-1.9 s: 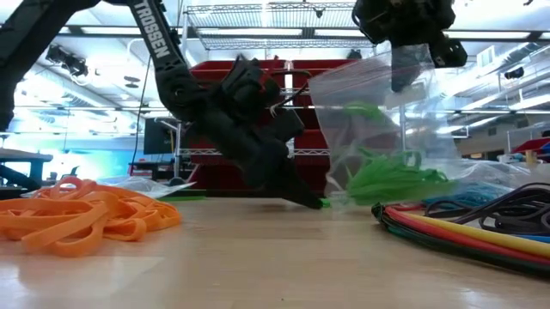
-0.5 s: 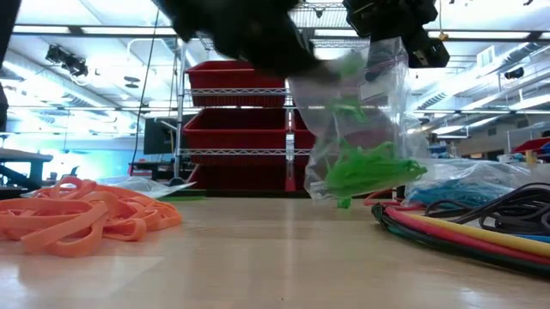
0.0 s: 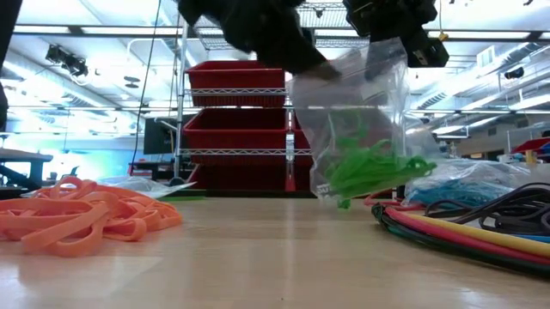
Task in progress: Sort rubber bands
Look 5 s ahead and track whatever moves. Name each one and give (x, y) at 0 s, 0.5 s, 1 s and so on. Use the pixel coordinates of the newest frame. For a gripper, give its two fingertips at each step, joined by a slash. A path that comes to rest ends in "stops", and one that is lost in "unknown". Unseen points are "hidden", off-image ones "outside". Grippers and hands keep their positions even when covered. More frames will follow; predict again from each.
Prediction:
clear zip bag of green rubber bands: (361, 125) (357, 104) (382, 89) (388, 86) (388, 85) (389, 84) (372, 110) (337, 128) (302, 134) stops
green rubber band: (351, 140) (346, 129) (370, 111) (373, 109) (374, 110) (376, 109) (362, 138) (326, 157) (289, 165) stops
green rubber band: (344, 203) (344, 203) (344, 203) (344, 203) (334, 201) (322, 198) (297, 90) (291, 63) (298, 110) (297, 156) (297, 156)
robot's left gripper: (339, 77)/(333, 73) (288, 49)/(275, 42) (291, 119)/(283, 121) (325, 189)/(326, 191) (334, 210)/(338, 213) (322, 207)/(322, 207) (287, 85)/(287, 85) (293, 44)/(293, 44) (294, 78)/(287, 80) (273, 59)/(258, 62) (221, 38)/(210, 31)
robot's right gripper: (369, 80)/(369, 80) (369, 68)/(369, 68) (394, 40)/(394, 40) (395, 44)/(395, 44) (396, 43)/(396, 43) (398, 41)/(398, 41) (393, 67)/(393, 67) (333, 96)/(333, 96) (317, 91)/(317, 91) stops

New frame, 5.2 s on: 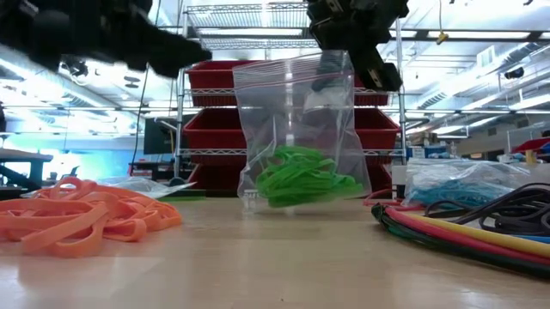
clear zip bag of green rubber bands: (300, 133) (292, 130) (284, 128) (283, 126) (280, 127) (273, 132) (260, 136) (253, 130) (256, 126) (257, 124) (262, 111)
green rubber band: (288, 166) (280, 161) (272, 157) (270, 155) (265, 157) (254, 163) (240, 171) (231, 166) (232, 163) (232, 160) (236, 147)
green rubber band: (297, 156) (287, 152) (277, 148) (275, 146) (270, 147) (258, 152) (244, 161) (236, 155) (238, 151) (239, 149) (244, 135)
robot's left gripper: (211, 54)/(201, 46) (219, 81)/(207, 75) (228, 89)/(220, 84) (240, 93)/(236, 90) (245, 88)/(245, 87) (228, 102)/(228, 102) (211, 96)/(211, 96) (207, 83)/(207, 83) (215, 81)/(215, 81) (215, 81)/(215, 81) (223, 62)/(223, 62)
robot's right gripper: (315, 90)/(315, 90) (297, 86)/(297, 86) (295, 85)/(295, 85) (295, 85)/(295, 85) (295, 85)/(295, 85) (309, 81)/(311, 83) (313, 52)/(315, 59) (327, 20)/(328, 26) (349, 69)/(350, 70) (334, 65)/(335, 66) (328, 63)/(330, 69)

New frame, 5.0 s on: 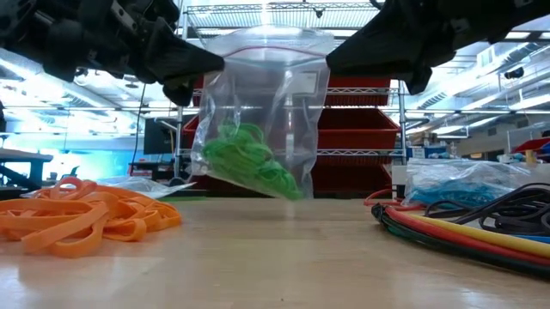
clear zip bag of green rubber bands: (262, 111) (264, 112) (275, 122) (277, 118) (275, 114) (272, 118) (272, 101) (272, 102) (278, 103) (284, 102) (277, 110)
green rubber band: (236, 147) (239, 149) (253, 158) (254, 149) (248, 144) (243, 148) (234, 131) (235, 132) (239, 131) (243, 129) (236, 135)
green rubber band: (244, 135) (247, 136) (260, 147) (260, 138) (255, 132) (250, 137) (241, 121) (242, 122) (246, 121) (252, 119) (246, 124)
robot's left gripper: (223, 62)/(223, 62) (225, 63)/(225, 63) (218, 80)/(218, 80) (218, 68)/(218, 68) (220, 60)/(220, 60) (220, 65)/(220, 65) (232, 50)/(232, 50) (244, 39)/(244, 39) (249, 50)/(249, 50) (254, 36)/(254, 36) (245, 47)/(245, 47)
robot's right gripper: (328, 63)/(330, 69) (319, 63)/(322, 69) (328, 63)/(328, 63) (342, 62)/(342, 62) (354, 54)/(354, 54) outside outside (246, 1)/(255, 15) (255, 23)/(264, 32) (249, 46)/(257, 55) (245, 50)/(249, 54)

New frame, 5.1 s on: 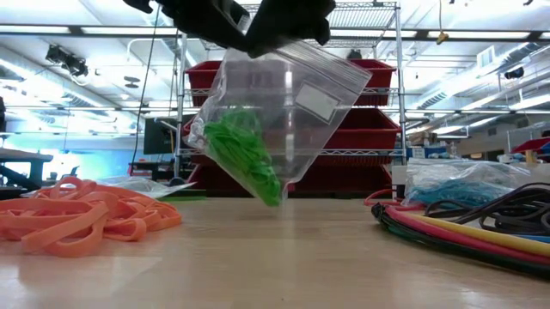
clear zip bag of green rubber bands: (275, 112) (278, 111) (278, 113) (278, 114) (276, 120) (273, 129) (264, 121) (245, 86) (210, 71) (323, 89) (396, 110)
green rubber band: (234, 136) (235, 136) (239, 140) (242, 143) (242, 149) (241, 154) (234, 146) (220, 118) (197, 103) (307, 125) (377, 140)
green rubber band: (244, 125) (246, 124) (248, 128) (251, 132) (251, 138) (249, 145) (242, 137) (226, 107) (201, 93) (312, 115) (381, 130)
robot's left gripper: (245, 46)/(245, 46) (246, 45)/(246, 45) (243, 49)/(243, 49) (239, 53)/(239, 53) (240, 58)/(240, 58) (248, 71)/(248, 71) (249, 97)/(249, 97) (224, 66)/(224, 66) (224, 33)/(224, 33) (288, 59)/(288, 59) (378, 64)/(378, 64)
robot's right gripper: (245, 50)/(249, 54) (249, 54)/(249, 54) (279, 77)/(279, 77) (341, 99)/(341, 100) (391, 107)/(391, 107) (428, 81)/(428, 81) (447, 32)/(447, 32) (452, 38)/(452, 38) (457, 34)/(457, 34) (494, 9)/(494, 9) outside

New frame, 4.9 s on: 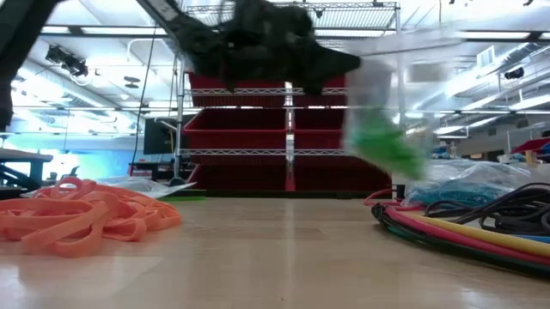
clear zip bag of green rubber bands: (397, 103) (392, 136) (387, 169) (383, 196) (384, 196) (384, 197) (381, 196) (379, 194) (376, 189) (391, 157) (471, 153)
green rubber band: (376, 136) (383, 158) (391, 180) (397, 198) (399, 198) (399, 198) (399, 198) (403, 199) (403, 193) (392, 173) (460, 165)
green rubber band: (380, 125) (383, 150) (387, 174) (390, 194) (391, 195) (392, 195) (390, 195) (391, 195) (393, 189) (387, 165) (466, 157)
robot's left gripper: (360, 61)/(360, 61) (399, 118)/(400, 115) (385, 90)/(385, 68) (339, 76)/(328, 53) (281, 120)/(264, 102) (259, 205)/(235, 193) (265, 198)/(248, 189) stops
robot's right gripper: outside outside outside outside (424, 92)/(425, 98) (363, 139)/(367, 140) (349, 185)/(355, 185) (363, 231)/(367, 226) (350, 218)/(350, 218) (384, 109)/(384, 109) (489, 123)/(489, 123)

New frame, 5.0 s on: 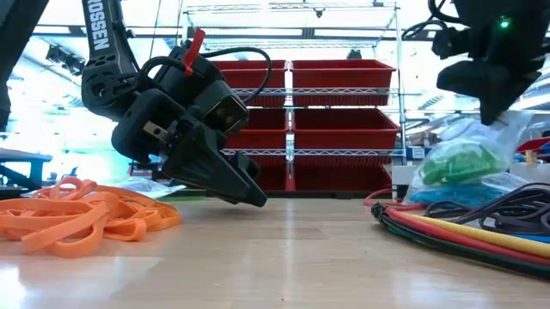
clear zip bag of green rubber bands: (471, 153) (483, 165) (486, 165) (486, 171) stops
green rubber band: (460, 165) (460, 175) stops
green rubber band: (466, 157) (467, 169) stops
empty clear zip bag: (125, 189) (125, 189) (125, 189) (125, 189) (125, 189) (125, 189) (133, 188) (168, 154) (201, 101) (194, 95) (192, 96)
robot's left gripper: (262, 201)/(245, 192) (262, 201)/(245, 192) (263, 199)/(247, 190) (255, 120)/(245, 114) (171, 165)/(164, 165) (128, 174)/(123, 176) (103, 209)/(98, 211) (132, 175)/(132, 175) (184, 71)/(184, 71) (158, 86)/(157, 86) (148, 78)/(148, 78)
robot's right gripper: (489, 123)/(489, 123) (537, 140)/outside (535, 132)/(548, 125) (445, 84)/(454, 84) (324, 21)/(330, 30) (314, 58)/(319, 67) (300, 40)/(305, 49) (297, 37)/(301, 47) (259, 7)/(259, 12) (216, 48)/(220, 47) (209, 67)/(212, 66)

